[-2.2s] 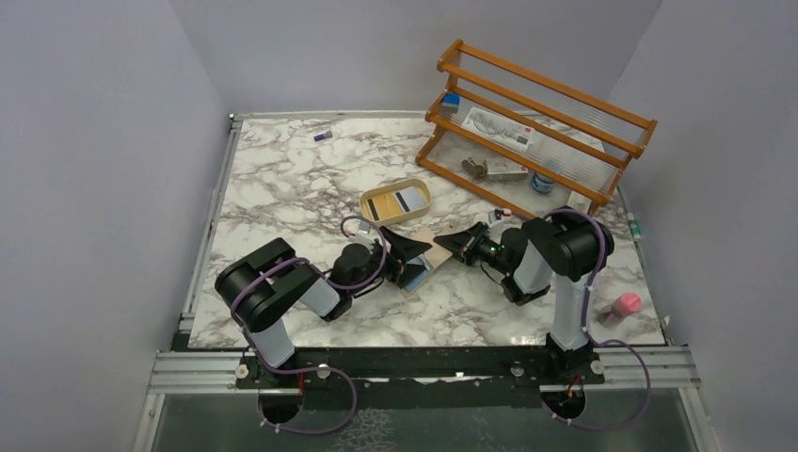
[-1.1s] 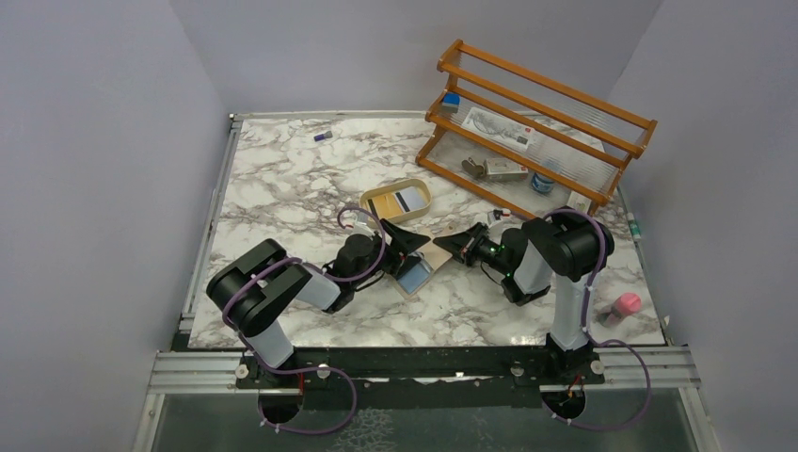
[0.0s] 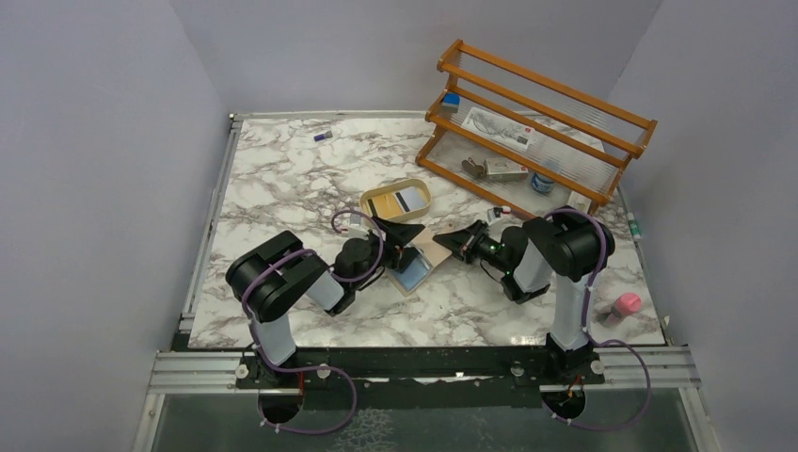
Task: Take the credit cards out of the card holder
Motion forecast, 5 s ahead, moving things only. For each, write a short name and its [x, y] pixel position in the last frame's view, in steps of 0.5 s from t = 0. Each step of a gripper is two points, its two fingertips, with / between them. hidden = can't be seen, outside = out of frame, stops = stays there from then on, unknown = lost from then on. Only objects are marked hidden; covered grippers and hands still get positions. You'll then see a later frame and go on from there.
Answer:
robot's left gripper: [421, 246]/[423, 226] [425, 244]/[426, 225] [431, 240]/[433, 221] [433, 242]/[435, 225] [429, 251]/[432, 234] [429, 256]/[432, 239] [428, 254]/[432, 239] [422, 258]/[427, 243] [418, 258]/[420, 253] [414, 247]/[415, 243] [415, 259]/[418, 254]

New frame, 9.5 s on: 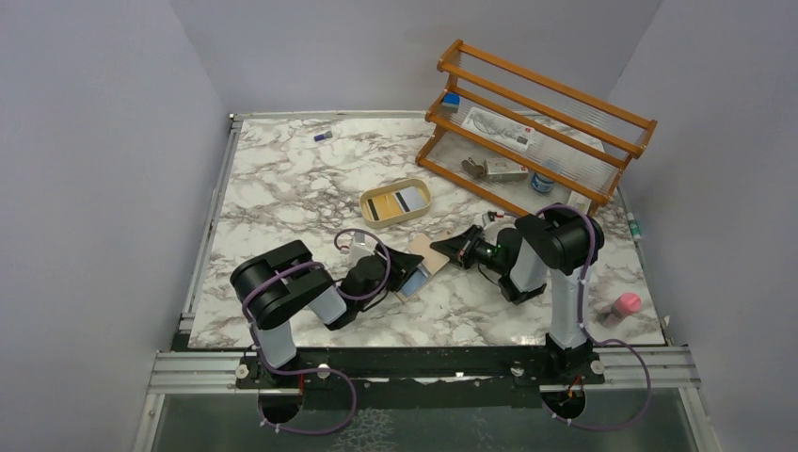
tan card holder with blue sleeves: [420, 266] [421, 264] [421, 262] [419, 261] [418, 258] [417, 256] [418, 250] [418, 247] [417, 248] [414, 252] [411, 256]
grey credit card with black stripe: [414, 277] [415, 274] [414, 272] [414, 271] [413, 268] [411, 265] [411, 257] [410, 253] [409, 255] [405, 260] [403, 263]
robot's left gripper: [416, 267]/[421, 257] [413, 259]/[418, 249] [419, 255]/[423, 246] [417, 251]/[420, 242] [418, 246]/[421, 236] [418, 239]/[421, 229] [428, 224]/[433, 213] [431, 227]/[436, 215] [430, 229]/[435, 217] [427, 233]/[431, 221] [425, 238]/[430, 226]
robot's right gripper: [431, 246]/[431, 246] [433, 244]/[433, 244] [432, 241]/[432, 241] [432, 241]/[432, 241] [430, 239]/[430, 239] [429, 236]/[429, 236] [432, 226]/[432, 226] [432, 228]/[432, 228] [431, 230]/[431, 230] [428, 234]/[428, 234] [428, 237]/[428, 237]

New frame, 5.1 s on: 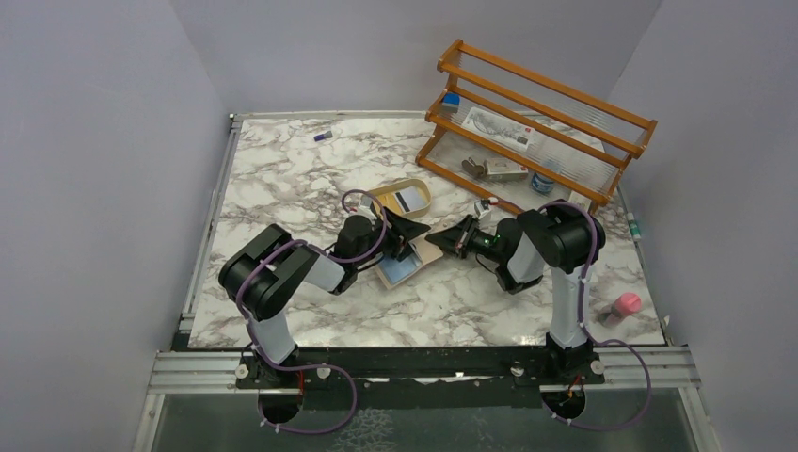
grey credit card with black stripe: [404, 263] [407, 261] [409, 260] [409, 262] [410, 263] [409, 258] [404, 246] [394, 208] [402, 196] stops
robot's left gripper: [425, 239]/[430, 226] [425, 240]/[430, 228] [426, 242]/[431, 230] [422, 248]/[426, 238] [422, 248]/[423, 246] [419, 252]/[419, 252] [406, 242]/[406, 242] [397, 196]/[397, 196] [403, 193]/[403, 193] [411, 194]/[411, 194] [413, 193]/[413, 193]

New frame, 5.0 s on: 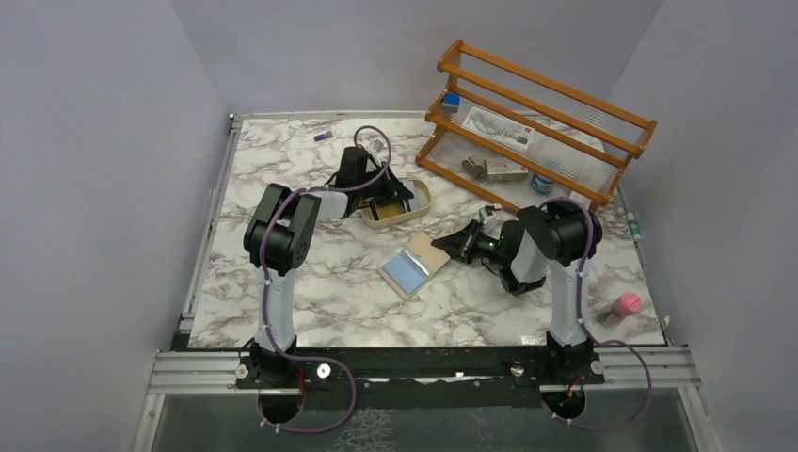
tan card holder with blue sleeves: [414, 265] [416, 266] [418, 267] [419, 267] [418, 267] [417, 266] [417, 260] [421, 243] [425, 219] [429, 203] [432, 200]
robot's left gripper: [413, 193]/[413, 193] [403, 191]/[414, 187] [378, 174]/[393, 170] [372, 244]/[387, 242] [368, 269]/[381, 266] [368, 268]/[382, 265] [366, 265]/[379, 262] [380, 258]/[390, 254] [395, 253]/[400, 250] [408, 242]/[412, 240] [415, 221]/[419, 222]
robot's right gripper: [434, 245]/[434, 245] [436, 245]/[436, 245] [441, 240]/[442, 248] [445, 251]/[447, 256] [444, 254]/[447, 257] [437, 256]/[438, 257] [435, 249]/[435, 249] [435, 237]/[435, 237] [440, 206]/[440, 206] [445, 199]/[445, 199] [449, 198]/[449, 198]

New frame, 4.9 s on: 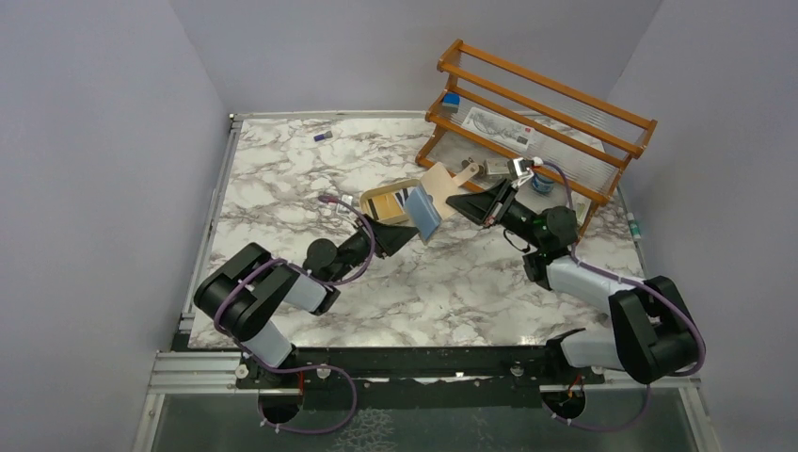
tan card holder with blue sleeves: [431, 201] [432, 197] [430, 198] [426, 203] [418, 206] [402, 232] [410, 265] [412, 286] [406, 285] [400, 283] [398, 283]
robot's left gripper: [413, 227]/[417, 228] [416, 216]/[420, 218] [402, 218]/[403, 219] [395, 218]/[395, 218] [393, 219]/[393, 219] [394, 224]/[394, 224] [394, 263]/[394, 263] [380, 289]/[380, 289] [374, 286]/[374, 286] stops
robot's right gripper: [448, 198]/[448, 198] [452, 196]/[452, 196] [454, 197]/[454, 197] [454, 201]/[454, 201] [451, 207]/[454, 208] [450, 213]/[466, 214] [450, 220]/[468, 220] [430, 248]/[442, 246] [398, 286]/[410, 286] [385, 283]/[395, 283] [377, 284]/[387, 284]

